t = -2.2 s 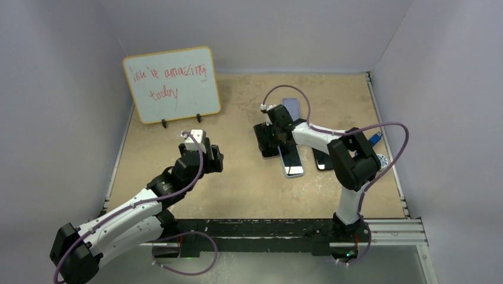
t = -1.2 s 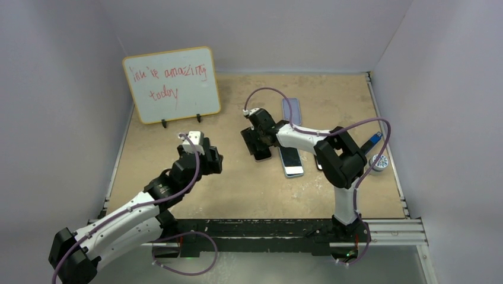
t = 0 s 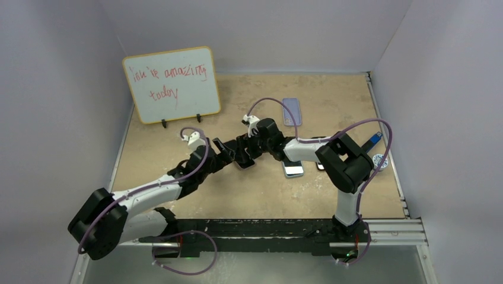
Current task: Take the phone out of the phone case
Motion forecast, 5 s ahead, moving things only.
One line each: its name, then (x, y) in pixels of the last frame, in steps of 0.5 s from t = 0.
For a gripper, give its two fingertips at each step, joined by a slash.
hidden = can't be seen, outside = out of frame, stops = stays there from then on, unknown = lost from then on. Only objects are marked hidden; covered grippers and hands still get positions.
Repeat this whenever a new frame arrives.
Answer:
robot's left gripper: (218, 160)/(233, 151) (213, 150)/(228, 142) (205, 148)/(221, 141) (201, 148)/(218, 143) (200, 151)/(217, 145) (210, 155)/(226, 149) (221, 161)/(236, 154) (229, 160)/(238, 153) (235, 158)/(236, 157) (229, 156)/(230, 155) (229, 152)/(230, 151)
robot's right gripper: (233, 158)/(245, 152) (235, 160)/(247, 152) (238, 163)/(251, 154) (241, 169)/(256, 156) (241, 170)/(254, 159) (241, 167)/(254, 158) (235, 170)/(245, 163) (234, 170)/(244, 163) (236, 172)/(247, 166) (244, 174)/(256, 168) (245, 162)/(257, 153)

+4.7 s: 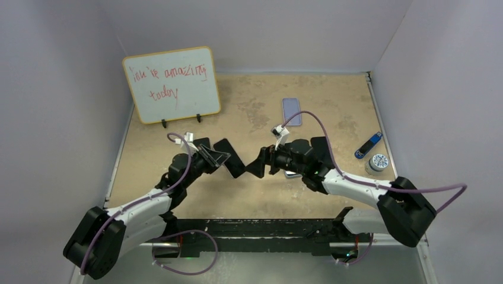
black phone with purple edge: (230, 158) (231, 157) (233, 150) (229, 140) (229, 136) (231, 136) (233, 138) (237, 140) (239, 141) (240, 145) (242, 149)
clear phone case with white ring: (230, 158) (231, 157) (233, 150) (229, 140) (229, 136) (231, 136) (233, 138) (237, 140) (239, 141) (240, 145) (242, 149)
robot's left gripper: (228, 154)/(229, 154) (229, 153)/(230, 152) (231, 146)/(232, 145) (226, 136)/(227, 135) (226, 132)/(227, 131) (229, 133)/(229, 132) (231, 134)/(231, 133) (239, 138)/(239, 137) (237, 136)/(237, 136) (240, 140)/(240, 140) (243, 144)/(243, 145)
robot's right gripper: (245, 167)/(258, 160) (248, 164)/(259, 156) (246, 171)/(256, 167) (242, 158)/(249, 153) (236, 156)/(241, 152) (236, 155)/(238, 153) (239, 158)/(239, 158) (247, 159)/(247, 159) (250, 164)/(253, 157) (254, 174)/(257, 159) (253, 172)/(254, 159)

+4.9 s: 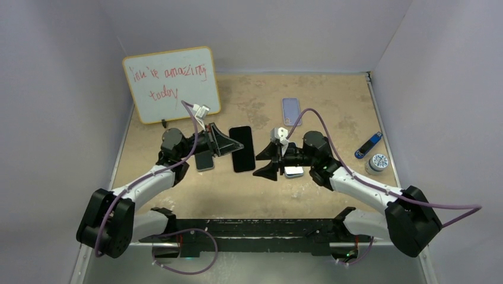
black phone with purple edge: (242, 149) (243, 151) (243, 151) (244, 152) (244, 154) (244, 156) (242, 151) (234, 148) (231, 148) stops
clear phone case with white ring: (242, 149) (243, 151) (243, 151) (244, 152) (244, 154) (244, 156) (242, 151) (234, 148) (231, 148) stops
robot's left gripper: (243, 144)/(243, 145) (244, 146)/(244, 146) (244, 146)/(245, 147) (245, 147)/(245, 148) (245, 149)/(245, 150) (245, 151)/(245, 151) (243, 146)/(243, 146) (233, 143)/(234, 142) (229, 144)/(230, 143) stops
robot's right gripper: (253, 172)/(254, 158) (252, 173)/(252, 164) (250, 172)/(250, 166) (250, 172)/(250, 171) (250, 172)/(250, 171) (248, 162)/(248, 162) (250, 164)/(252, 151) (249, 159)/(261, 145) (241, 162)/(254, 151) (234, 169)/(248, 157) (232, 172)/(245, 161)

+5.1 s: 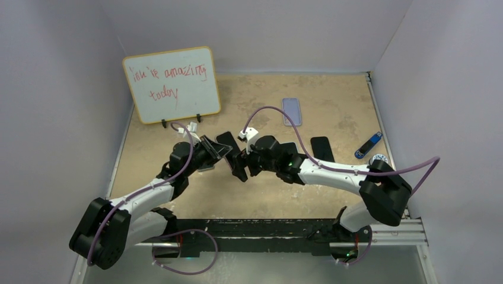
black phone with purple edge: (230, 151) (231, 151) (231, 152) (233, 154) (237, 156) (239, 156) stops
clear phone case with white ring: (230, 151) (231, 151) (231, 152) (233, 154) (237, 157) (239, 157) stops
robot's left gripper: (230, 148)/(231, 147) (231, 148)/(232, 147) (231, 149)/(232, 148) (232, 151)/(233, 150) (235, 156)/(236, 155) (235, 160)/(241, 157) (235, 162)/(239, 160) (233, 164)/(237, 163) stops
robot's right gripper: (233, 172)/(245, 161) (234, 171)/(246, 161) (233, 171)/(246, 160) (233, 171)/(246, 161) (236, 175)/(248, 167) (242, 170)/(254, 164) (243, 168)/(255, 163) (242, 168)/(254, 163) (242, 168)/(254, 163) (244, 166)/(255, 163) (246, 167)/(257, 163)

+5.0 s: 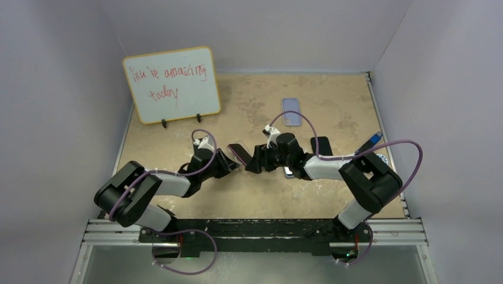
black phone with purple edge: (242, 155) (244, 155) (244, 155) (244, 153) (240, 148) (220, 151) (209, 155) (208, 157) (211, 157) (220, 155) (223, 148)
clear phone case with white ring: (242, 156) (243, 156) (243, 156) (243, 157) (242, 157) (242, 157) (241, 157) (241, 158) (242, 158) (259, 152) (262, 151)
robot's left gripper: (234, 166)/(238, 164) (230, 158)/(238, 153) (235, 161)/(242, 155) (243, 154)/(244, 153) (237, 148)/(238, 147) (214, 151)/(216, 151) (207, 157)/(208, 156) (206, 158)/(207, 157) (208, 158)/(210, 158) (217, 156)/(218, 155) (219, 149)/(221, 148)
robot's right gripper: (246, 167)/(257, 163) (248, 166)/(259, 163) (247, 167)/(258, 163) (246, 168)/(258, 164) (244, 163)/(255, 156) (248, 163)/(263, 154) (250, 163)/(262, 154) (249, 158)/(258, 152) (251, 152)/(251, 152) (268, 148)/(268, 148) (270, 147)/(270, 147)

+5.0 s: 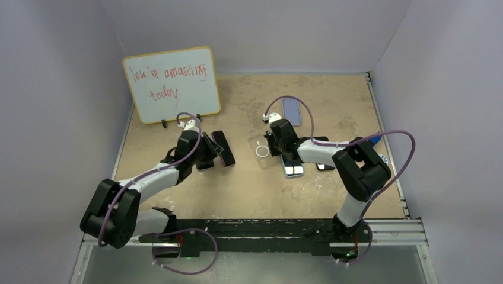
clear phone case with white ring: (262, 151) (262, 151) (262, 149) (262, 136) (291, 115) (315, 109) (312, 111) (308, 111) stops
robot's left gripper: (219, 149)/(221, 148) (213, 152)/(217, 150) (210, 155)/(219, 152) (200, 142)/(215, 138) (166, 131)/(188, 129) (162, 135)/(185, 135) (162, 136)/(185, 135) (163, 136)/(186, 136) (179, 137)/(200, 139) (214, 152)/(232, 155) (227, 166)/(244, 169)
robot's right gripper: (270, 147)/(270, 147) (270, 147)/(270, 147) (270, 147)/(270, 147) (272, 140)/(272, 140) (295, 113)/(295, 113) (326, 111)/(326, 111) (319, 112)/(319, 112) (316, 111)/(316, 111) (309, 113)/(323, 113) (298, 120)/(317, 121) (288, 139)/(306, 139)

